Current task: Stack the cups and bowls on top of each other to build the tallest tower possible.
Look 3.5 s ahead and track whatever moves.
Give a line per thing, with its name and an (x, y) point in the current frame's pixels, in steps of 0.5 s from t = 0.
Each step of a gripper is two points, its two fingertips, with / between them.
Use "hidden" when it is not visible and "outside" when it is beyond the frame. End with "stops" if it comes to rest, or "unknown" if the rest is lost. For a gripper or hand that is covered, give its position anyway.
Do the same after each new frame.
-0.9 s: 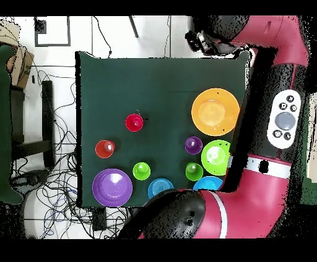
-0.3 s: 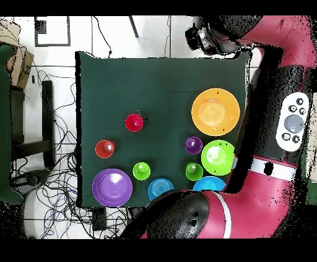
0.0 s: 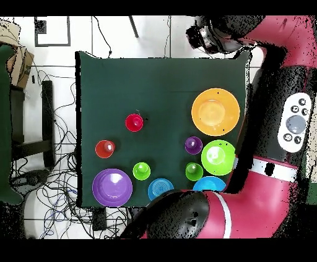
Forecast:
gripper: (206, 40)/(218, 35) (207, 39)/(219, 34) (203, 41)/(215, 36) (200, 48)/(212, 47) (204, 50)/(216, 54) (215, 52)/(225, 58) (213, 48)/(223, 55) (212, 49)/(221, 56)

